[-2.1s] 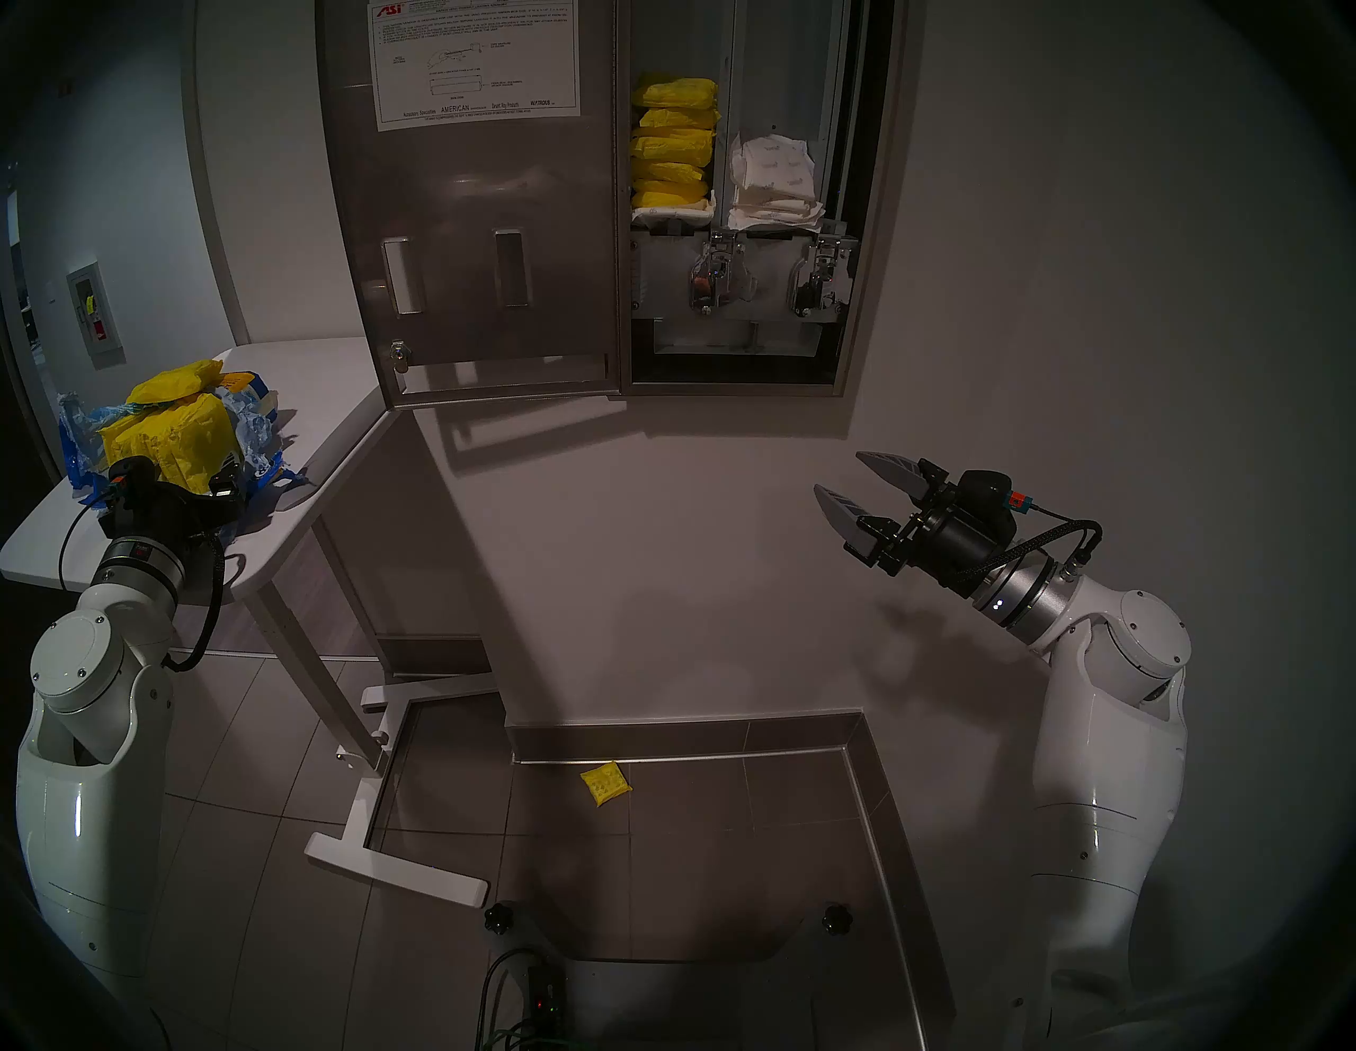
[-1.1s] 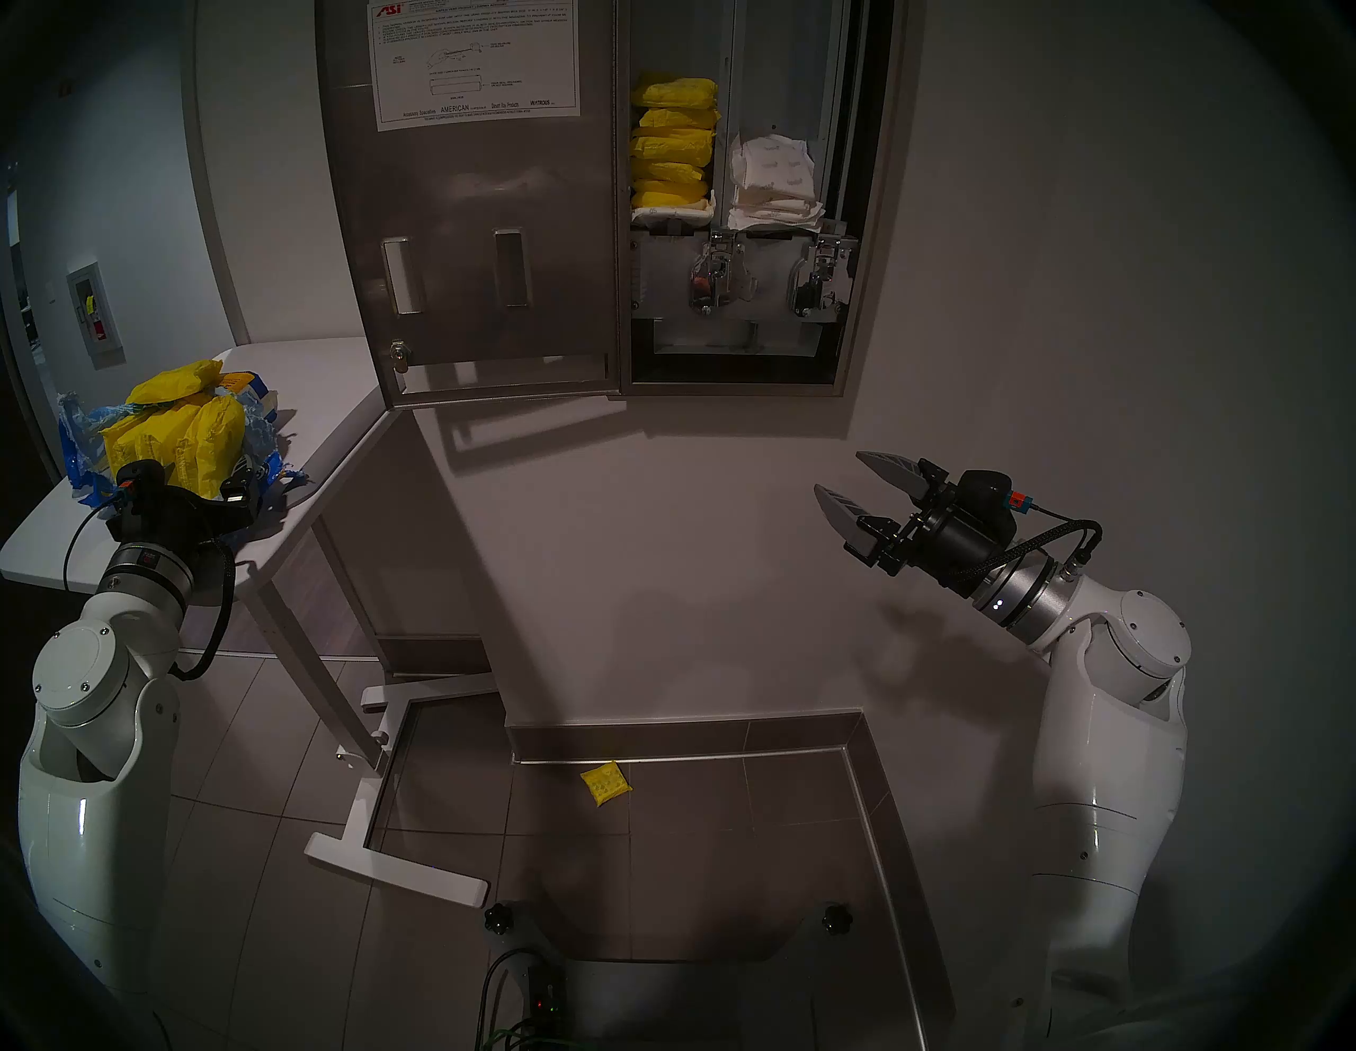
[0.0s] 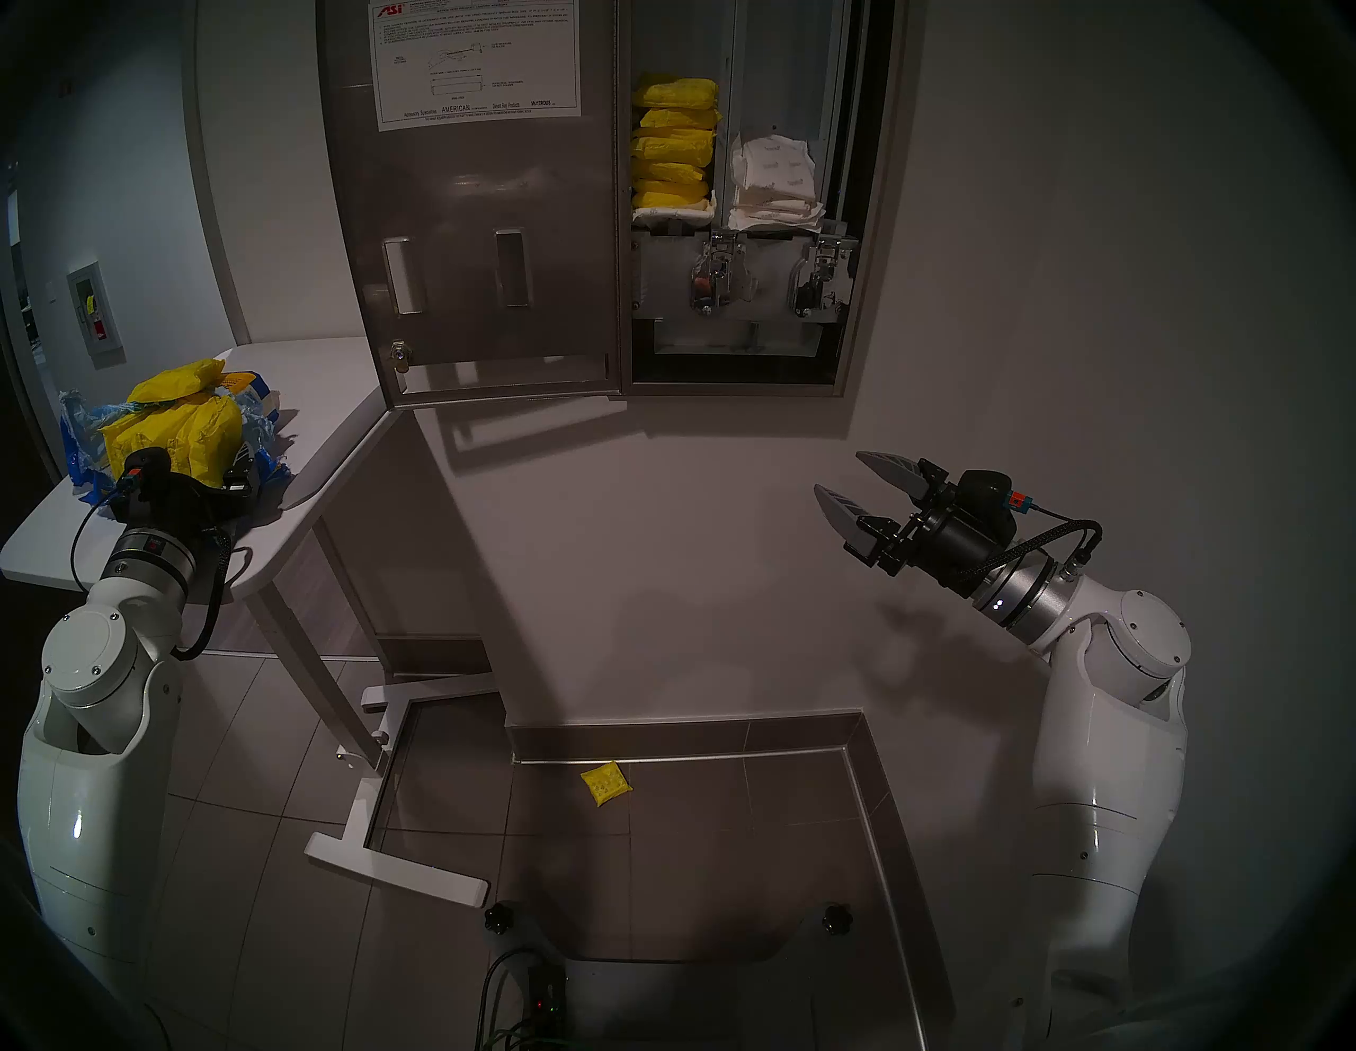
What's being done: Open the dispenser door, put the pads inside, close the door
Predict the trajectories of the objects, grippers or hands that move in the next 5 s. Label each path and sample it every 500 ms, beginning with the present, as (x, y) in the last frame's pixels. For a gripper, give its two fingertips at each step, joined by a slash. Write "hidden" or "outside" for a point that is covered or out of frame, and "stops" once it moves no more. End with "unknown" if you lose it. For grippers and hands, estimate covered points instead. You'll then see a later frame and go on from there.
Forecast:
yellow wrapped pad: (199, 441) (208, 441) (208, 439) (203, 436) (199, 432) (207, 417) (231, 402) (223, 385) (223, 341) (260, 284) (307, 253)
yellow wrapped pad: (220, 443) (225, 444) (224, 443) (220, 441) (218, 438) (228, 430) (252, 420) (245, 403) (246, 363) (285, 308) (333, 278)
robot's left gripper: (158, 467)/(231, 463) (170, 462)/(241, 459) (158, 466)/(230, 464) (182, 468)/(198, 469) (178, 465)/(193, 464) (197, 451)/(211, 449) (216, 442)/(230, 440) (207, 429)/(221, 426) (200, 395)/(214, 391) (239, 330)/(253, 329) (282, 301)/(297, 302)

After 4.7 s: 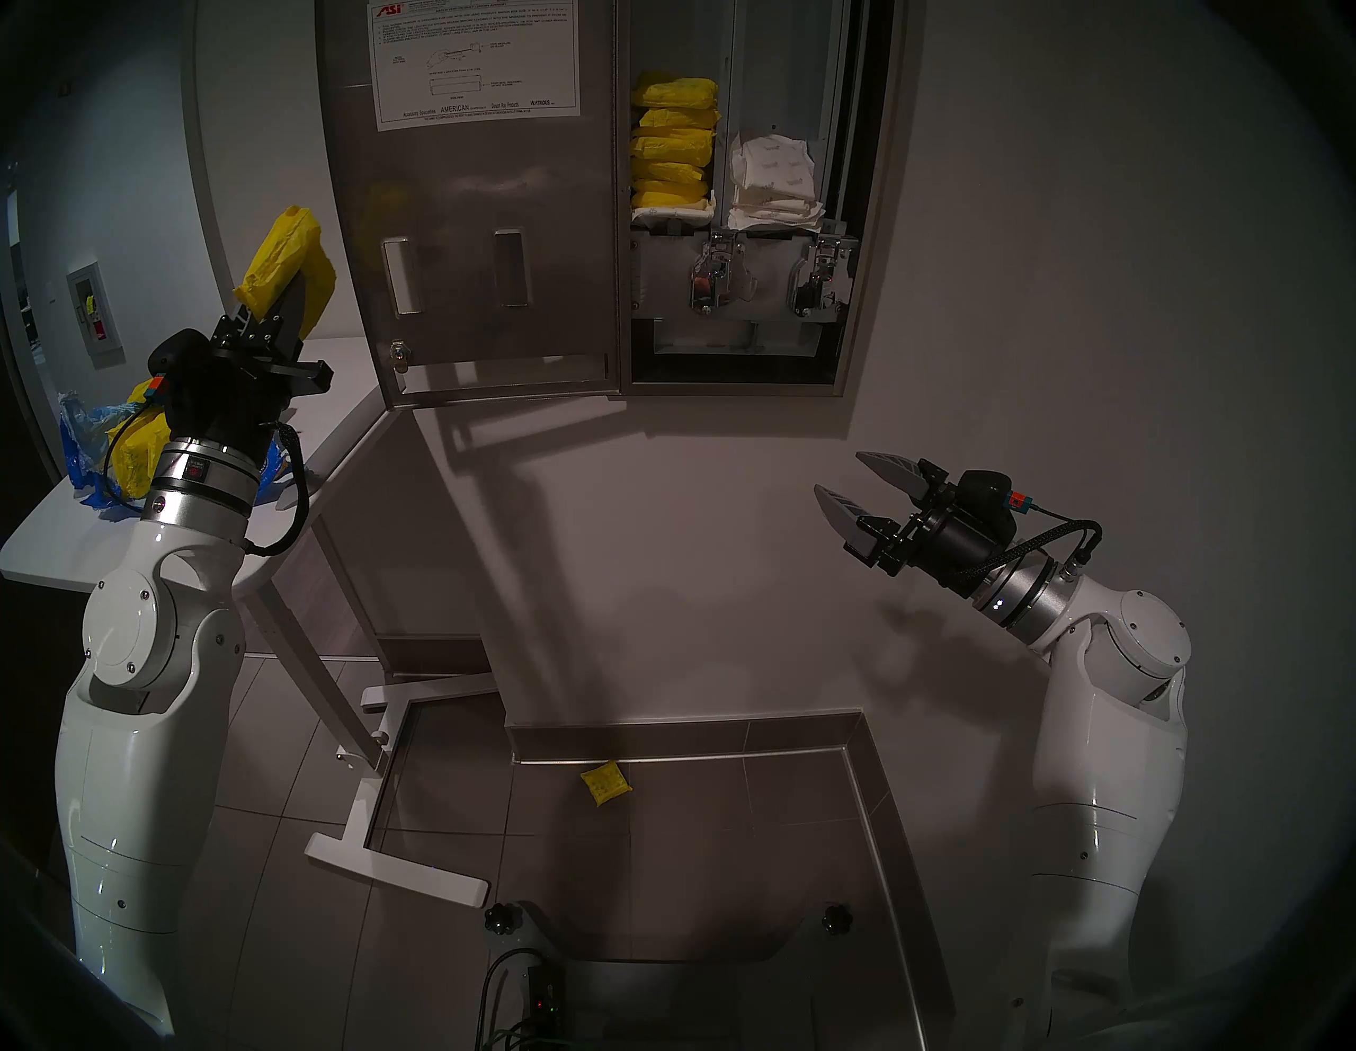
yellow wrapped pad: (275, 261) (328, 248) (409, 252) (443, 258) (474, 277) (486, 329) (495, 350) stops
yellow wrapped pad: (301, 286) (354, 273) (432, 278) (465, 285) (495, 304) (506, 357) (514, 377) stops
robot's left gripper: (257, 309)/(272, 309) (304, 300)/(319, 303) (380, 302)/(396, 308) (427, 286)/(443, 293) (443, 323)/(457, 330) (460, 380)/(472, 386) (468, 392)/(480, 397) stops
robot's right gripper: (890, 476)/(854, 510) (890, 476)/(854, 509) (890, 476)/(854, 509) (890, 476)/(854, 509) (890, 476)/(854, 509) (890, 476)/(854, 509) (890, 476)/(854, 509) (890, 476)/(854, 509) (890, 476)/(854, 509) (847, 463)/(811, 500) (808, 426)/(773, 465)

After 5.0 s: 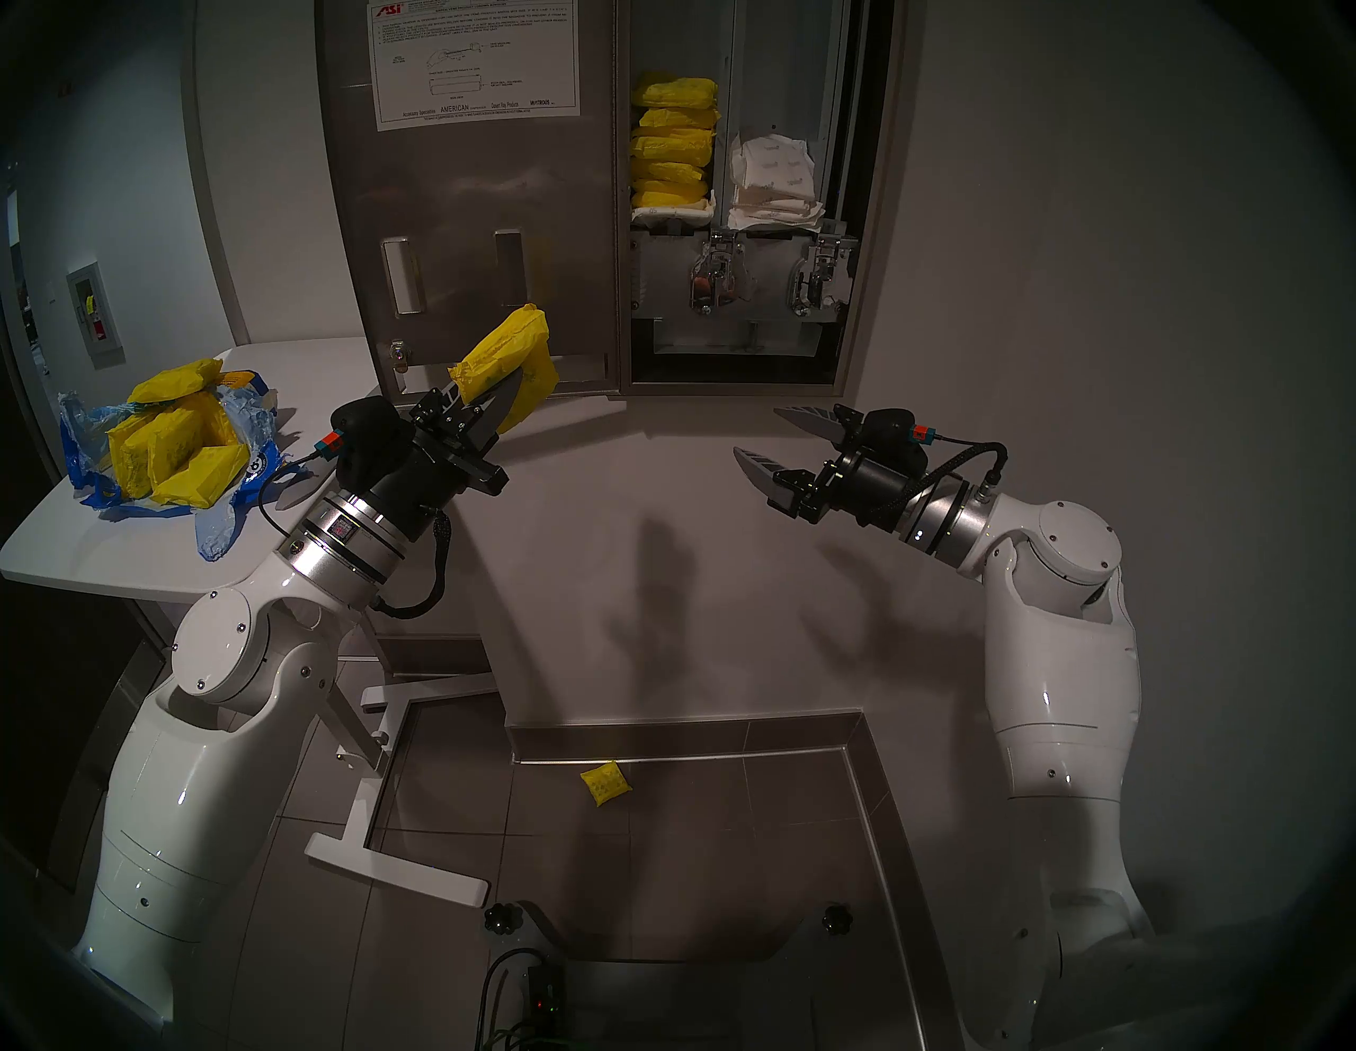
yellow wrapped pad: (498, 354) (500, 356) (538, 368) (576, 380) (608, 391) (636, 397) stops
yellow wrapped pad: (517, 379) (519, 381) (554, 395) (589, 409) (619, 421) (643, 425) (647, 424) stops
robot's left gripper: (473, 394)/(484, 399) (474, 395)/(486, 400) (520, 414)/(530, 419) (567, 435)/(578, 441) (575, 428)/(586, 434) (605, 434)/(615, 440) stops
robot's right gripper: (808, 426)/(773, 465) (783, 407)/(754, 452) (757, 397)/(737, 451) (753, 382)/(738, 439) (738, 378)/(725, 435) (721, 377)/(709, 434) (724, 374)/(714, 431) (721, 382)/(712, 436) (715, 391)/(707, 442) (717, 408)/(716, 423) (720, 417)/(720, 420)

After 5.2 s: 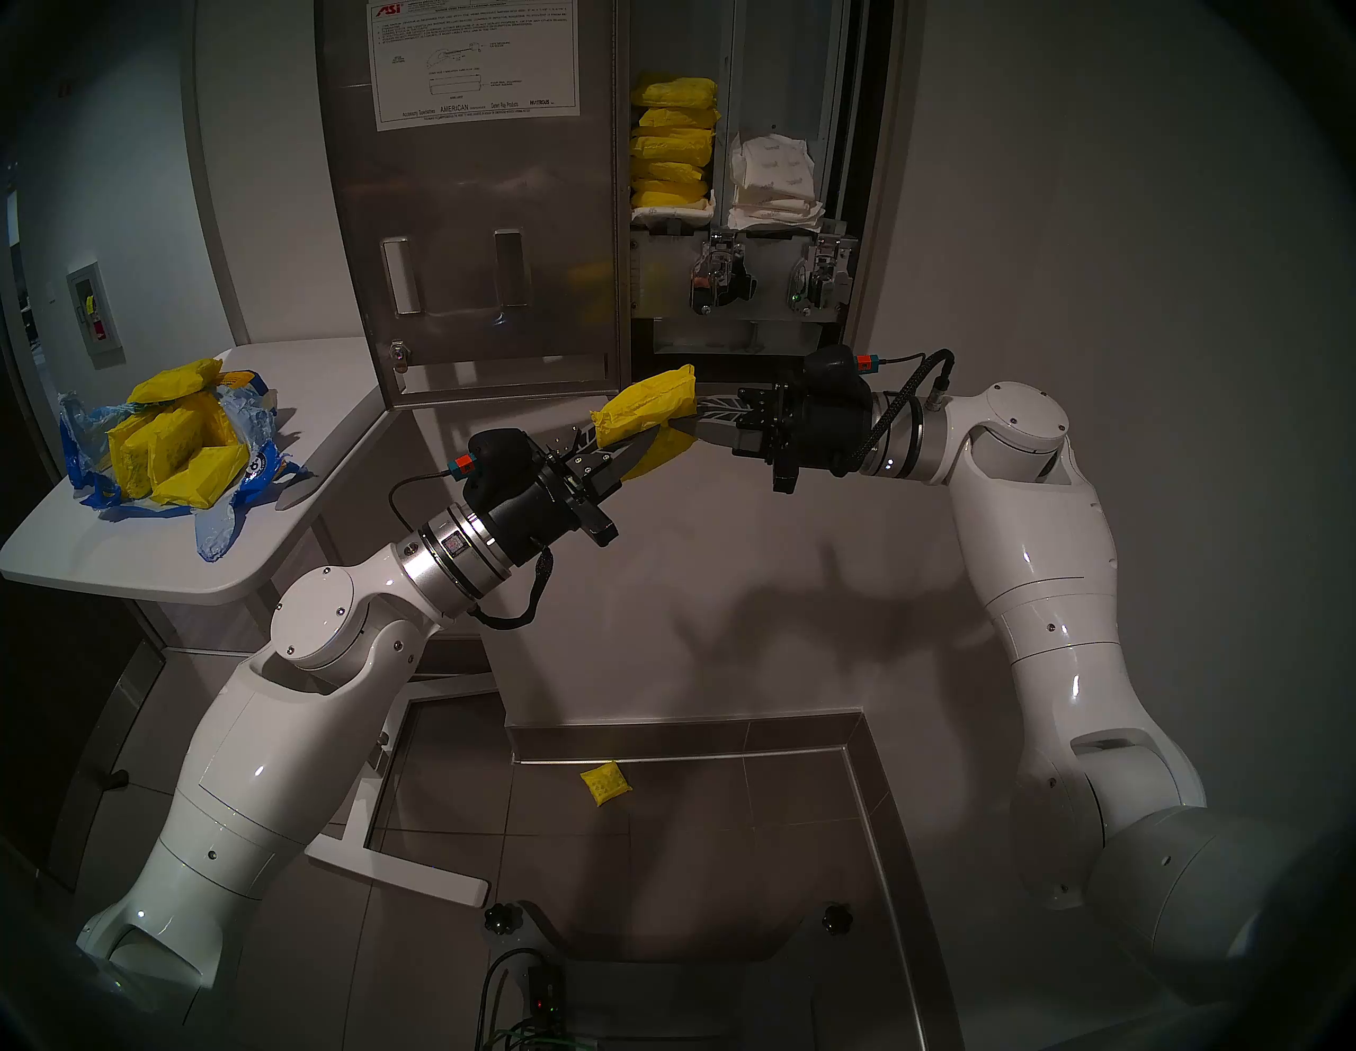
yellow wrapped pad: (644, 405) (636, 409) (638, 409) (657, 398) (672, 403) (667, 392) (660, 369) (662, 342) (664, 313) (668, 286) (673, 263)
yellow wrapped pad: (653, 434) (642, 436) (644, 436) (663, 426) (678, 432) (672, 415) (665, 392) (666, 365) (667, 334) (670, 307) (674, 286)
robot's left gripper: (610, 438)/(617, 444) (614, 439)/(621, 446) (595, 425)/(649, 466) (578, 427)/(633, 463) (555, 446)/(612, 475) (536, 467)/(596, 495) (516, 498)/(581, 522) (516, 513)/(582, 535) stops
robot's right gripper: (721, 419)/(721, 421) (719, 421)/(719, 423) (720, 421)/(720, 423) (737, 413)/(736, 415) (751, 414)/(750, 416) (747, 400)/(747, 402) (739, 378)/(738, 380) (737, 351)/(736, 353) (734, 322)/(734, 324) (742, 292)/(741, 294) (754, 269)/(753, 271)

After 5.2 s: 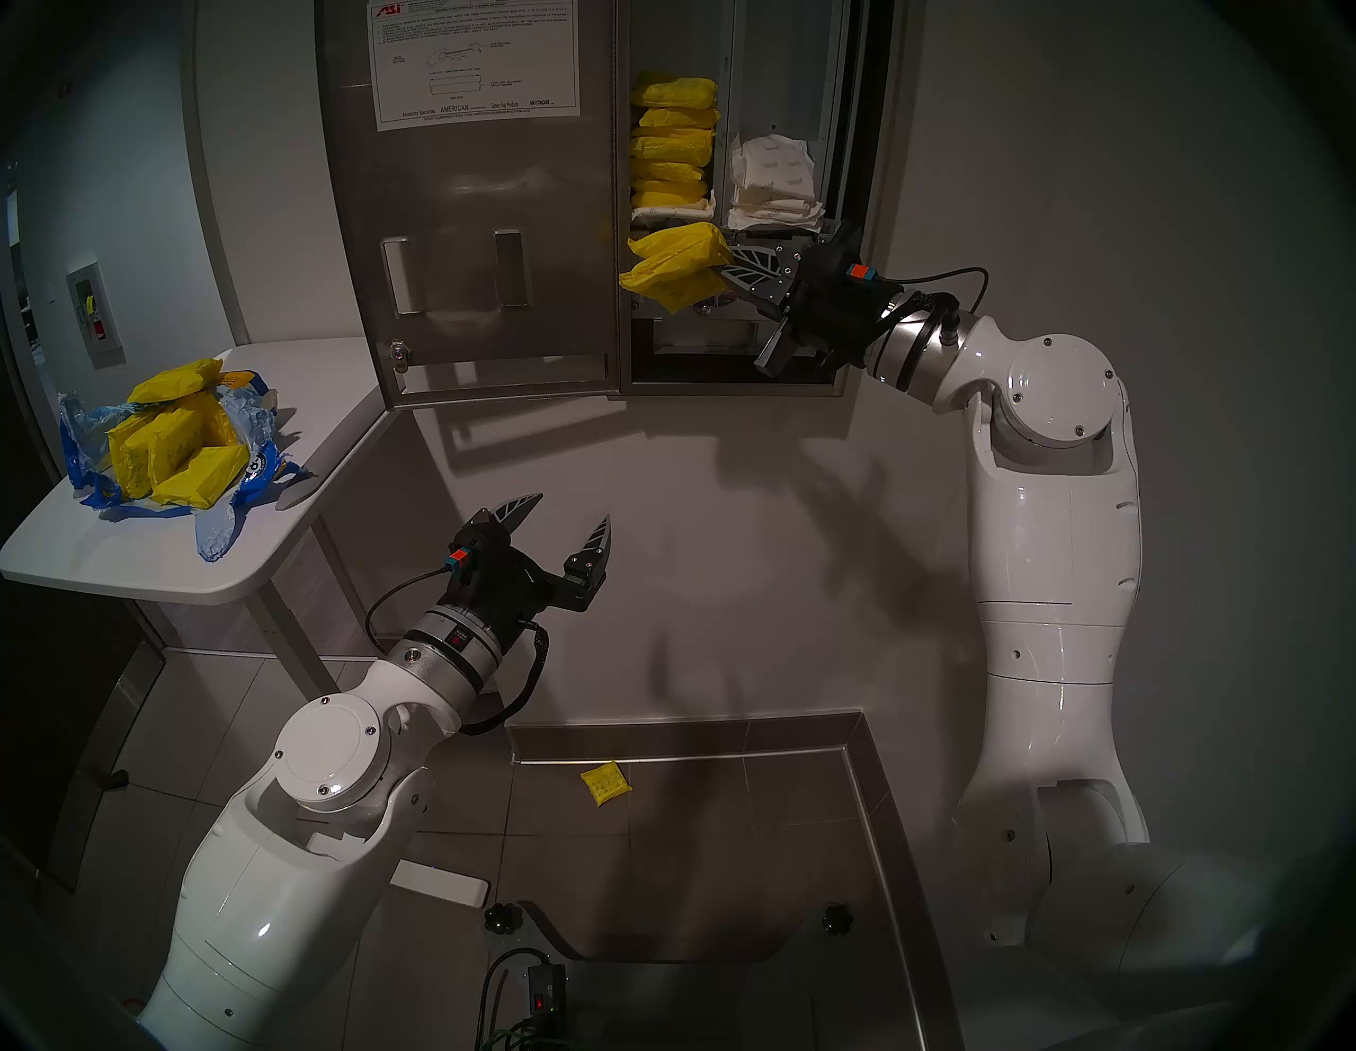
yellow wrapped pad: (676, 254) (678, 250) (669, 234) (668, 172) (672, 102) (672, 49) (682, 11) (674, 23) (667, 36) (690, 38) (690, 42)
yellow wrapped pad: (676, 280) (678, 278) (667, 262) (661, 201) (661, 129) (655, 74) (661, 38) (650, 51) (646, 61) (667, 65) (669, 69)
robot's right gripper: (756, 271)/(755, 273) (758, 269)/(757, 271) (749, 265)/(748, 267) (743, 213)/(742, 215) (752, 130)/(750, 132) (740, 81)/(738, 83) (746, 46)/(744, 48) (731, 54)/(729, 56) (721, 63)/(720, 65) (744, 68)/(743, 70) (738, 70)/(737, 72)

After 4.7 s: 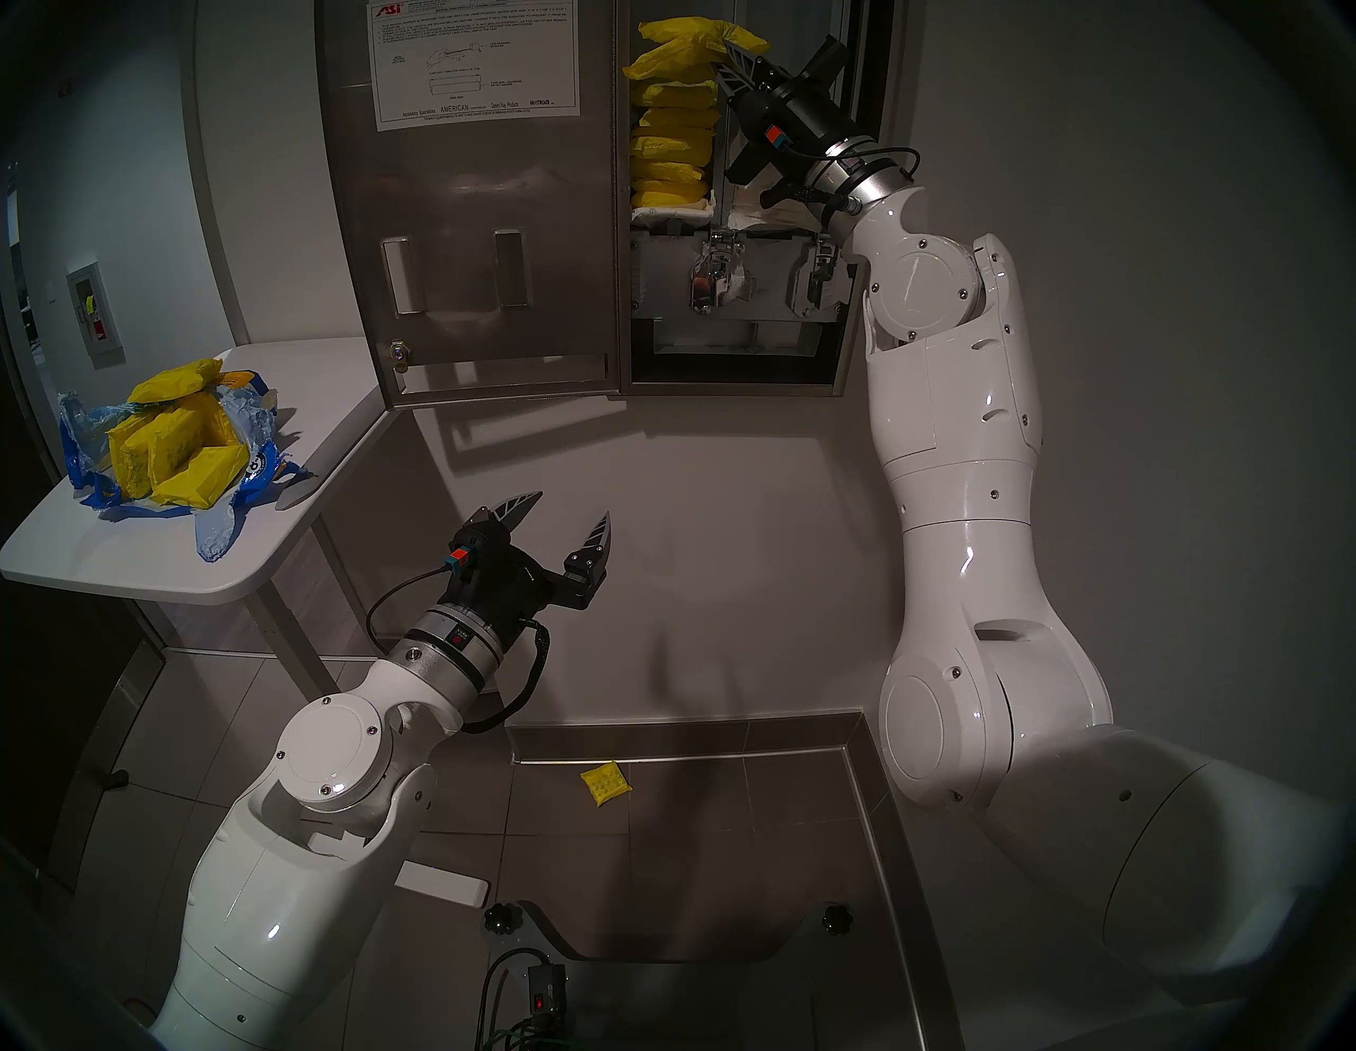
yellow wrapped pad: (699, 36) (684, 47) (694, 44) (704, 42) (699, 41) (684, 47) (676, 46) stops
robot's right gripper: (748, 66)/(747, 68) (726, 73)/(724, 75) (724, 72)/(722, 74) (756, 74)/(755, 75) (746, 71)/(744, 73) (704, 80)/(703, 81) (702, 66)/(701, 68) (688, 61)/(687, 63) (683, 45)/(674, 63) (681, 19)/(657, 68) (687, 19)/(665, 62)

